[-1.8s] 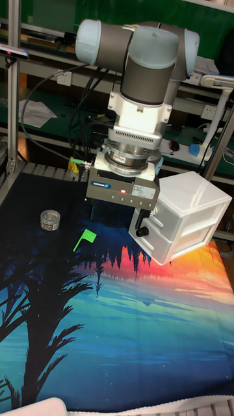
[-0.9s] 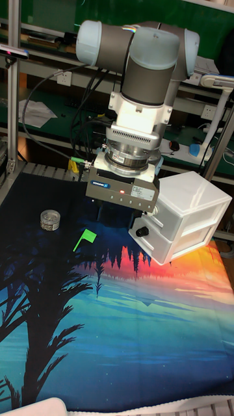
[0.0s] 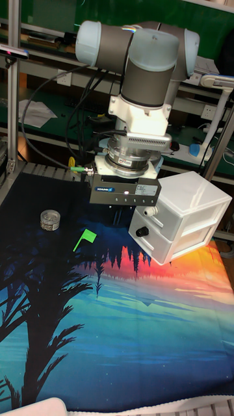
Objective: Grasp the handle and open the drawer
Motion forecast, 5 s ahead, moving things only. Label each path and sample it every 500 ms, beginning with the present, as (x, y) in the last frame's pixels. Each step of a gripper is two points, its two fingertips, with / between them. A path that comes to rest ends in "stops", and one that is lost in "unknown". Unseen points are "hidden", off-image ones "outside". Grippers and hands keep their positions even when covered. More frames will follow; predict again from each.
two-finger robot gripper: (114, 224)/(118, 225) (117, 224)/(121, 224) (121, 220)/(125, 220) (122, 218)/(126, 218) (122, 218)/(126, 218) (121, 217)/(125, 218) (120, 218)/(124, 219) (119, 221)/(123, 222) (116, 220)/(126, 223) (113, 217)/(131, 224) (109, 213)/(132, 222)

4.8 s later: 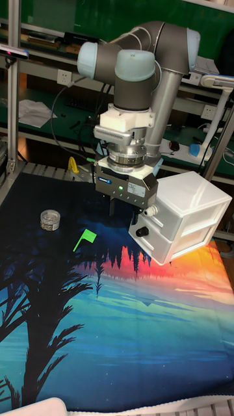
two-finger robot gripper: (111, 215)/(134, 224) (107, 210)/(130, 220) (103, 207)/(126, 218) (103, 207)/(124, 217) (109, 208)/(124, 217) (118, 211)/(132, 219) (126, 212)/(139, 220) (133, 212)/(147, 219) (137, 213)/(150, 221) (139, 214)/(152, 222) (139, 214)/(150, 220)

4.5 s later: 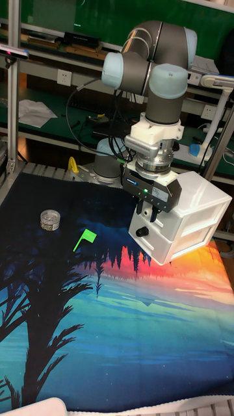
white plastic drawer with white knob: (179, 210) (179, 210) (179, 210) (179, 210) (179, 210) (179, 210) (179, 210) (178, 210) (176, 210) (174, 211) (172, 212)
two-finger robot gripper: (139, 214)/(152, 222) (139, 214)/(150, 220) (140, 214)/(148, 219) (137, 212)/(154, 220) (137, 212)/(157, 221) (138, 212)/(159, 222) (140, 213)/(155, 220) (142, 214)/(151, 218) (139, 214)/(148, 219) (136, 214)/(146, 219) (134, 215)/(143, 219)

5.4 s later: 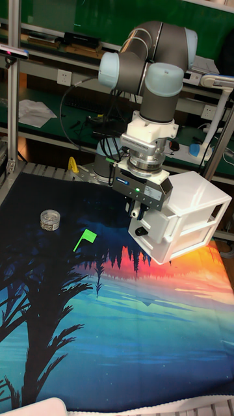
white plastic drawer with white knob: (169, 212) (165, 213) (160, 214) (157, 215) (153, 216) stops
two-finger robot gripper: (130, 215)/(139, 220) (125, 216)/(135, 221) (120, 218)/(129, 222) (115, 218)/(125, 222) (110, 218)/(120, 222) (109, 219)/(122, 224) (108, 220)/(124, 226) (105, 218)/(124, 224) (101, 214)/(123, 221) (98, 211)/(123, 218) (99, 205)/(124, 212)

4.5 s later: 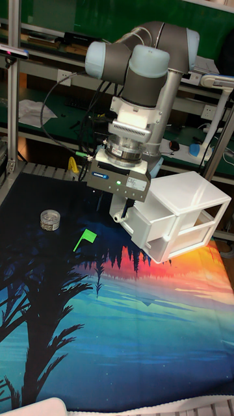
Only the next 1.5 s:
two-finger robot gripper: (98, 211)/(123, 218) (99, 205)/(124, 212) (100, 199)/(125, 207) (102, 197)/(122, 204)

